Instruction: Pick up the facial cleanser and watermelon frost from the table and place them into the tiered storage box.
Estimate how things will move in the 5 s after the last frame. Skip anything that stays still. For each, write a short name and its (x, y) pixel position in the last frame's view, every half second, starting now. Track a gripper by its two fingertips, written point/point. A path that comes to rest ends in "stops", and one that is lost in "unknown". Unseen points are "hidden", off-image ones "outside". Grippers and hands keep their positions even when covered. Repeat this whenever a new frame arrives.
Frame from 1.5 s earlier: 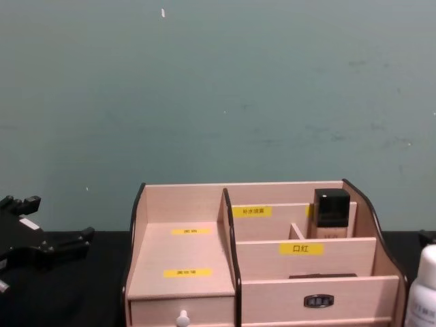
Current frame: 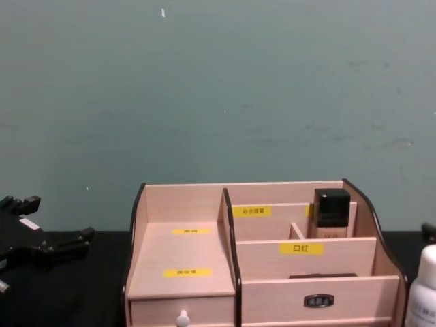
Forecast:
robot's right gripper: (429, 231)/outside outside outside outside outside outside (410, 326)/outside outside (409, 321)/outside (413, 317)/outside (415, 313)/outside

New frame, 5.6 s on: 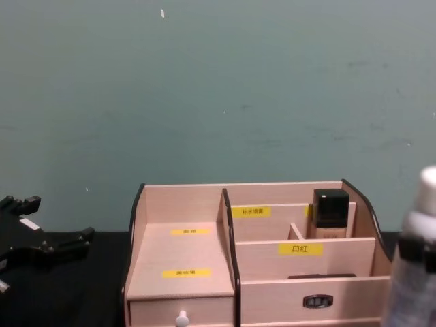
white spray bottle: (419, 259) (367, 199) (322, 163) (300, 155) (284, 160) (276, 169) (272, 182) (277, 202) (277, 212) (270, 214) (272, 214)
robot's right gripper: (405, 244)/(433, 220) (344, 181)/(374, 162) (300, 149)/(331, 133) (278, 142)/(308, 128) (263, 148)/(292, 134) (254, 159)/(282, 145) (254, 170)/(282, 156) (260, 191)/(287, 177) (259, 201)/(286, 187) (256, 202)/(289, 184) (259, 182)/(304, 159)

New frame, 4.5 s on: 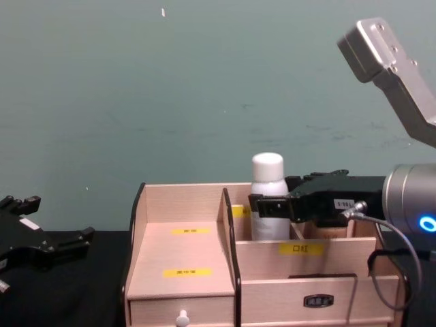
robot's right gripper: (256, 202)/(289, 184) (259, 182)/(304, 159) (286, 195)/(334, 163) (335, 310)/(388, 265) outside outside outside outside outside outside outside

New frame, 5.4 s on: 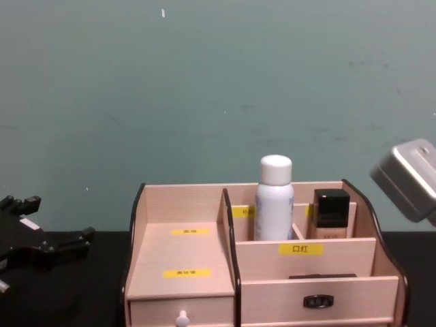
cream jar with blue lid: hidden (301, 326) (265, 306) (217, 268) (194, 244) (197, 235) (194, 236) (194, 236) (190, 245) stops
robot's right gripper: outside outside (252, 300)/(291, 269) (192, 254)/(234, 228) (178, 234)/(219, 212) (181, 226)/(221, 206) (179, 227)/(217, 208) (178, 227)/(216, 208) (172, 230)/(223, 205) (175, 214)/(230, 187) (234, 164)/(291, 131)

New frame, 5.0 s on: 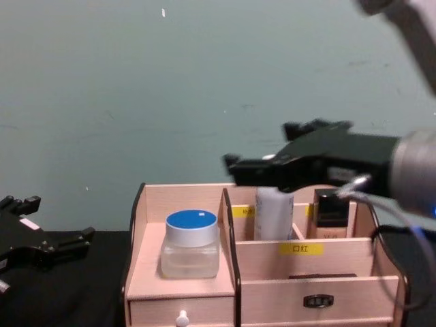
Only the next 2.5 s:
robot's right gripper: (234, 164)/(291, 131) (345, 149)/(403, 116) (409, 174)/outside (422, 209)/outside (422, 207)/outside unknown

